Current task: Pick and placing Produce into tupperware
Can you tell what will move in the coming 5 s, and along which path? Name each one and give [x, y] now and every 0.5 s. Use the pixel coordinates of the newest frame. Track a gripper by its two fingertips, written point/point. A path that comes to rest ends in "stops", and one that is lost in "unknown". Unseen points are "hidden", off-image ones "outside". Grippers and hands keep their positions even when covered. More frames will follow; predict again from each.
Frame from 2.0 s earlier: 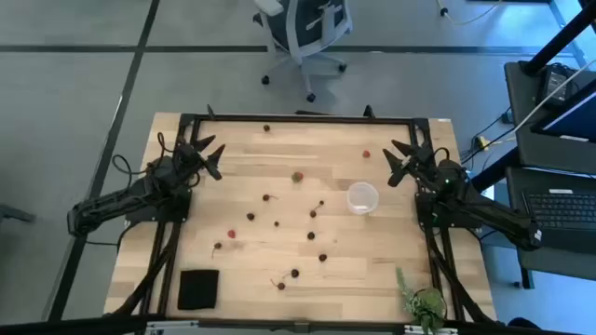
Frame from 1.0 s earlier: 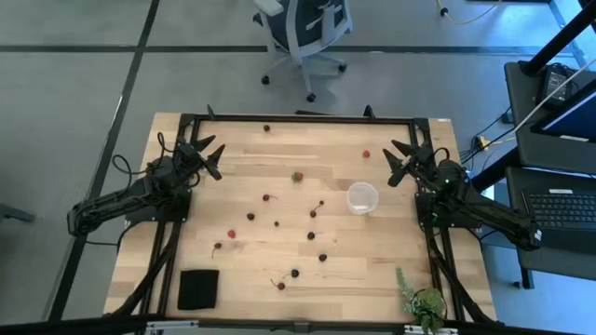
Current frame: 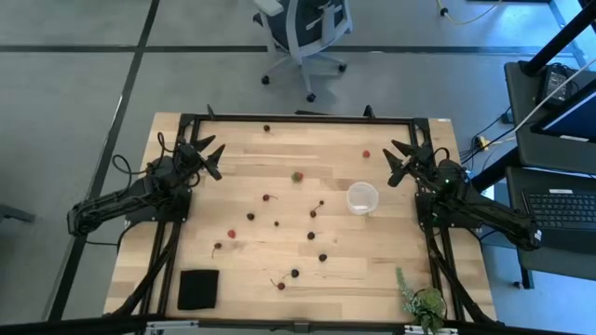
robot's right gripper: [384, 149]/[392, 141] [384, 149]/[392, 141] [384, 149]/[392, 141] [384, 149]/[392, 141] [383, 151]/[390, 143] [391, 147]/[396, 135] [377, 136]/[388, 129] [367, 143]/[378, 137] [364, 150]/[375, 142] [363, 158]/[375, 145] [361, 162]/[373, 150]

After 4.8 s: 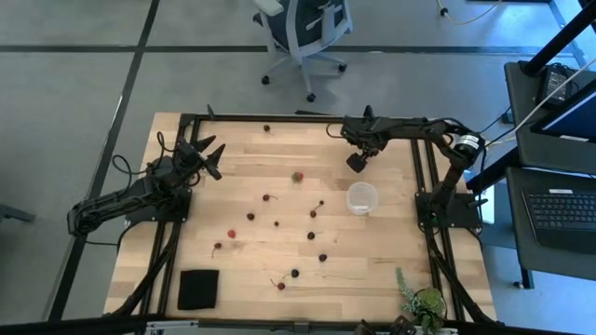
robot's right gripper: [362, 160]/[374, 148] [360, 163]/[372, 153] [361, 162]/[370, 154] [361, 162]/[367, 156] [363, 160]/[366, 157] [367, 156]/[371, 152] [365, 185]/[368, 181] [358, 199]/[361, 194] stops

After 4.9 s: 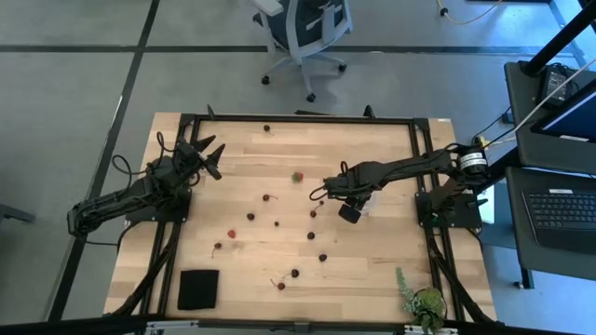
robot's right gripper: [356, 202]/[359, 195] [368, 198]/[372, 191] [330, 188]/[332, 180] [316, 195]/[317, 187] [321, 201]/[321, 193] [321, 207]/[320, 198] [321, 209]/[319, 196] [324, 210]/[323, 197] [323, 208]/[322, 200] stops

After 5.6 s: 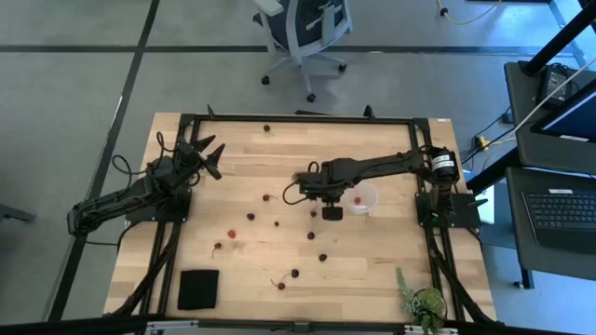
robot's right gripper: [329, 197]/[329, 195] [350, 197]/[350, 197] [365, 199]/[365, 199] [339, 197]/[340, 195] [312, 210]/[311, 197] [314, 220]/[312, 207] [315, 220]/[313, 211] [312, 218]/[312, 213] [326, 208]/[326, 204] [358, 196]/[359, 192] [359, 197]/[360, 193]

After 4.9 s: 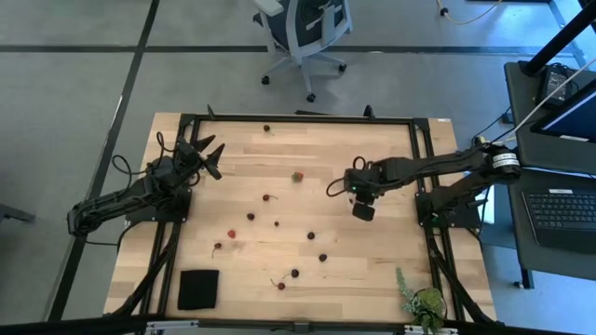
robot's right gripper: [359, 197]/[360, 194] [356, 197]/[358, 193] [354, 198]/[356, 191] [347, 193]/[351, 185] [320, 220]/[319, 211] [320, 235]/[318, 226] [321, 234]/[320, 229] [324, 229]/[324, 229] [355, 191]/[355, 191] [370, 191]/[370, 191] [365, 198]/[365, 198]

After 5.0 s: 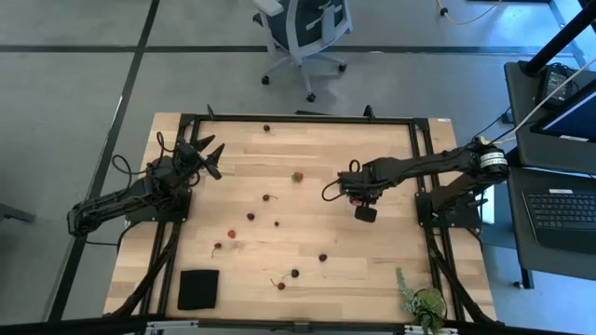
blackberry: [322, 258] [322, 258] [322, 258] [322, 258] [322, 258] [322, 258] [322, 258] [322, 258] [322, 257] [325, 251] [332, 239]
robot's right gripper: [365, 198]/[365, 198] [364, 197]/[365, 196] [367, 199]/[368, 194] [331, 194]/[332, 188] [321, 231]/[320, 217] [323, 250]/[319, 232] [320, 262]/[316, 244] [321, 265]/[317, 248] [324, 263]/[321, 251] [323, 259]/[322, 252] [329, 244]/[329, 238]

